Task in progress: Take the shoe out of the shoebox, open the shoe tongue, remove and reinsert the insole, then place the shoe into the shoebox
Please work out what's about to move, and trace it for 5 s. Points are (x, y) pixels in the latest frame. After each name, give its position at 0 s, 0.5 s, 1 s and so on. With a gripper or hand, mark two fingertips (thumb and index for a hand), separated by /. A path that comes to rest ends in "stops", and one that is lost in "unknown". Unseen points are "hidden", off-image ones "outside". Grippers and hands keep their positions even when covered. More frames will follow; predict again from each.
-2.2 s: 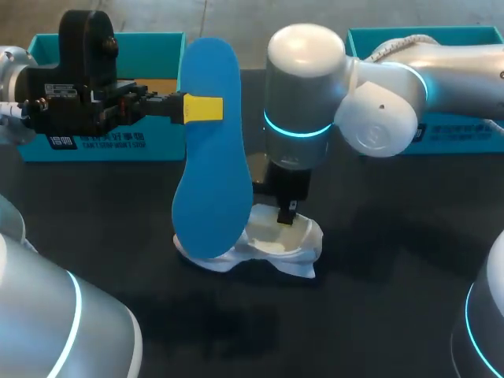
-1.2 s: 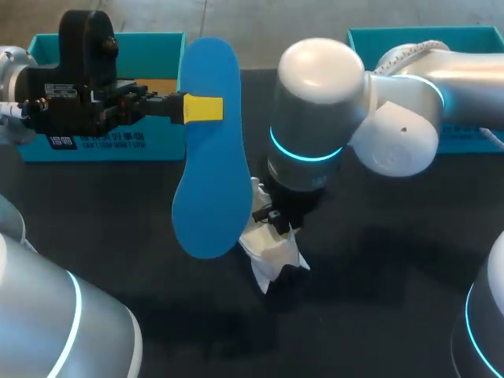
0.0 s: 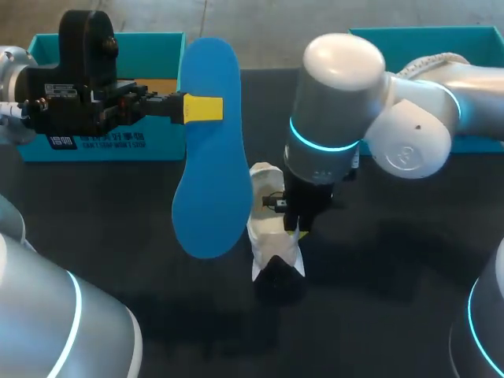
blue and black insole: (213, 154) (213, 154) (213, 154) (213, 154) (213, 154) (213, 154) (213, 154) (213, 154) (213, 154) (214, 150) (219, 133)
robot's right gripper: (292, 236)/(294, 236) (294, 239)/(295, 239) (295, 242)/(297, 242) (286, 241)/(306, 243) (275, 230)/(315, 234) (299, 212)/(332, 221) (305, 191)/(335, 205) (324, 172)/(345, 194) (334, 158)/(347, 184) (341, 145)/(347, 176) (343, 146)/(347, 176)

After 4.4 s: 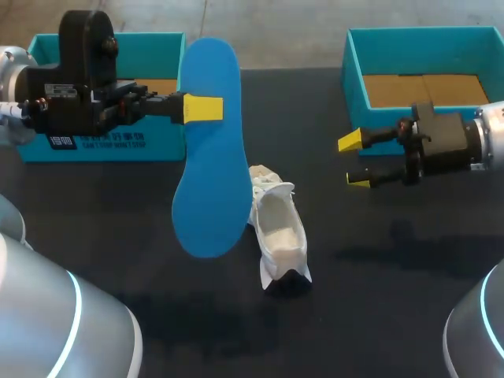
blue and black insole: (213, 154) (218, 137) (223, 120) (228, 103) (239, 111) (249, 119) (258, 127) (258, 137) (260, 149) (262, 161) (264, 171)
robot's left gripper: (223, 107)/(222, 108) (221, 101)/(220, 102) (233, 87)/(233, 89) (234, 87)/(234, 91) (239, 103)/(239, 106) (253, 134)/(253, 137) (264, 144)/(264, 146) (265, 156)/(265, 157) (273, 180)/(273, 181) (276, 189)/(276, 190) (267, 196)/(267, 197)

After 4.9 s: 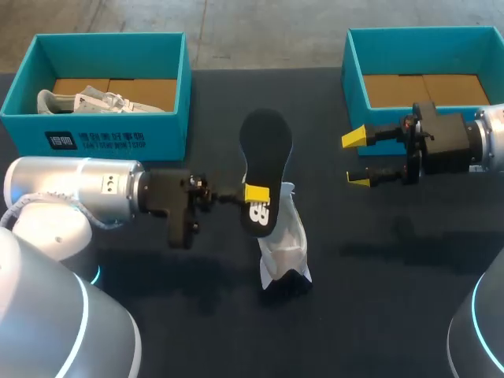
robot's right gripper: (342, 145)/(347, 176) (343, 140)/(347, 170) (322, 141)/(327, 172) (314, 139)/(319, 171) (314, 139)/(319, 171) (308, 137)/(313, 168) (294, 133)/(299, 165) (282, 139)/(285, 154) (276, 141)/(278, 154) (271, 147)/(273, 158) (266, 150)/(268, 159)

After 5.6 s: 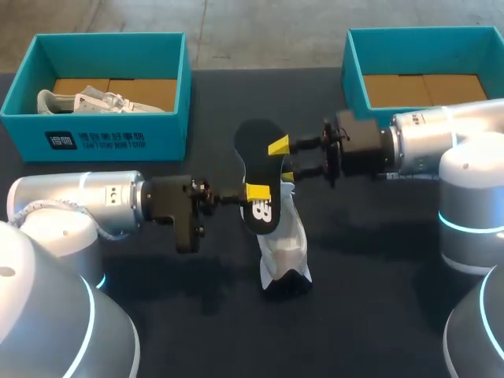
blue and black insole: (261, 175) (261, 175) (261, 172) (260, 169) (262, 169) (267, 174) (267, 183) (267, 190) (267, 197) (266, 207) (263, 209)
robot's left gripper: (269, 193)/(269, 194) (269, 193)/(269, 194) (269, 193)/(269, 194) (269, 193)/(269, 194) (267, 190)/(268, 196) (242, 184)/(242, 201) (219, 173)/(210, 195) (209, 162)/(192, 184) (216, 162)/(194, 189) (223, 140)/(189, 168) (242, 128)/(200, 148)
robot's right gripper: (268, 153)/(272, 169) (262, 155)/(265, 168) (262, 155)/(263, 161) (263, 157)/(264, 159) (264, 158)/(264, 159) (270, 165)/(271, 167) (270, 176)/(270, 177) (269, 179)/(269, 181) (271, 189)/(272, 191) (268, 199)/(269, 200) (265, 200)/(266, 201)

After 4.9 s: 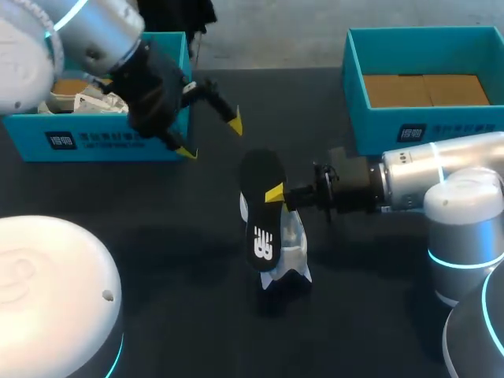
blue and black insole: (263, 209) (262, 209) (262, 209) (262, 209) (262, 209) (262, 209) (262, 209) (262, 208) (261, 200) (262, 196) (262, 195)
robot's left gripper: (239, 131)/(198, 152) (261, 121)/(215, 136) (277, 121)/(228, 130) (284, 127)/(235, 132) (276, 120)/(226, 131) (252, 129)/(206, 146) (240, 126)/(203, 147) (229, 128)/(205, 156) (216, 136)/(202, 167) (222, 151)/(216, 179) (226, 154)/(223, 183)
robot's right gripper: (266, 200)/(266, 201) (265, 200)/(265, 202) (265, 200)/(265, 201) (265, 200)/(265, 201) (265, 200)/(265, 201) (265, 200)/(265, 201) (265, 200)/(265, 201) (265, 200)/(265, 201) (264, 191)/(264, 193) (265, 186)/(265, 187) (267, 184)/(267, 185)

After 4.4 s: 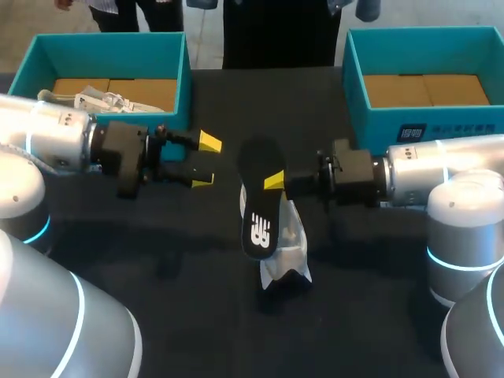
human hand: (71, 6)/(68, 10) (76, 7)/(73, 12) (81, 8)/(78, 14) (86, 8)/(83, 15) (88, 8)/(86, 14) (90, 8)/(89, 15) (92, 11)/(92, 16) (92, 11)/(91, 17) stops
robot's left gripper: (220, 149)/(213, 178) (225, 153)/(221, 182) (230, 155)/(228, 186) (242, 155)/(243, 185) (251, 154)/(253, 179) (258, 158)/(259, 173) (265, 163)/(265, 174) (266, 165)/(266, 174) (269, 168)/(269, 172) stops
robot's right gripper: (265, 187)/(265, 188) (266, 183)/(267, 185) (267, 185)/(267, 186) (267, 185)/(267, 186) (267, 185)/(267, 186) (267, 185)/(267, 186) (267, 185)/(267, 186) (267, 185)/(267, 186) (267, 185)/(267, 186) (267, 184)/(268, 186) (273, 170)/(279, 198)

